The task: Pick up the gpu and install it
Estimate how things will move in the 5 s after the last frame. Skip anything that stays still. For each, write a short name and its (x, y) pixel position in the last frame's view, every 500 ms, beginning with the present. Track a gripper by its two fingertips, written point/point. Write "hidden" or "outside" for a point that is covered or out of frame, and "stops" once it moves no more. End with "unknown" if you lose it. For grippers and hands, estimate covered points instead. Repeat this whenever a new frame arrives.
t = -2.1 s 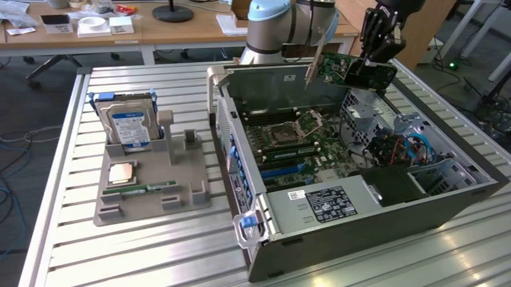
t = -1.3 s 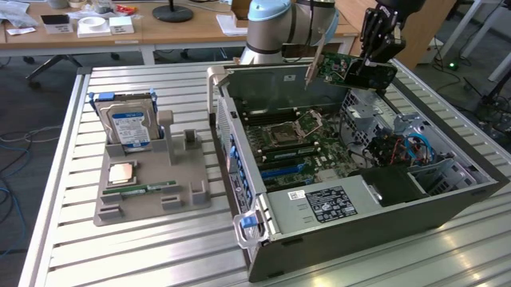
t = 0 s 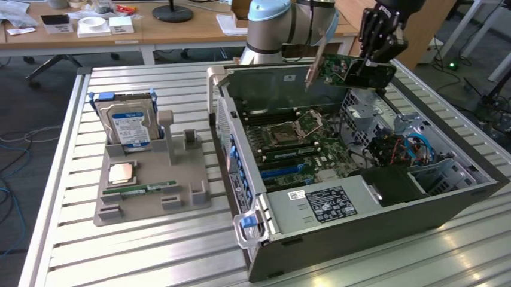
green graphics card: (352, 72) (352, 72) (351, 73) (351, 74) (351, 74) (350, 75) (349, 77) (348, 78) (347, 80) stops
gripper: (360, 67)/(362, 72) (359, 67)/(362, 73) (359, 68)/(362, 73) (358, 68)/(363, 74) (358, 69)/(363, 74) (358, 69)/(363, 74) (357, 72)/(362, 77) (355, 73)/(360, 78) (354, 74)/(359, 79) (353, 74)/(357, 80) (350, 75)/(354, 80)

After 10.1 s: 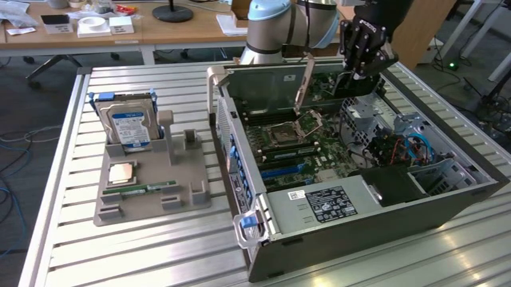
green graphics card: (338, 85) (336, 86) (335, 87) (333, 89) (333, 90) (332, 91) (330, 93) (329, 96) (327, 99) (326, 102) (325, 104)
gripper: (345, 79)/(349, 85) (343, 80)/(348, 86) (342, 81)/(346, 87) (340, 83)/(345, 88) (340, 84)/(344, 89) (339, 85)/(344, 91) (338, 87)/(342, 93) (336, 90)/(340, 96) (334, 93)/(339, 99) (333, 96)/(337, 102) (332, 99)/(336, 104)

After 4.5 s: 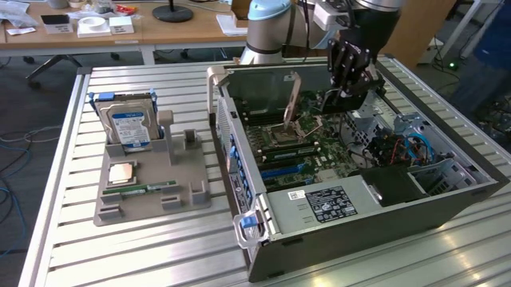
green graphics card: (326, 102) (325, 104) (323, 106) (322, 109) (320, 112) (318, 115) (317, 116) (316, 118) (314, 119) stops
gripper: (333, 96)/(337, 102) (332, 99)/(336, 104) (330, 101)/(334, 107) (329, 104)/(333, 109) (328, 106)/(332, 112) (327, 109)/(330, 114) (325, 111)/(329, 117) (325, 112)/(328, 118) (323, 112)/(326, 118) (318, 114)/(322, 119) (317, 114)/(321, 120)

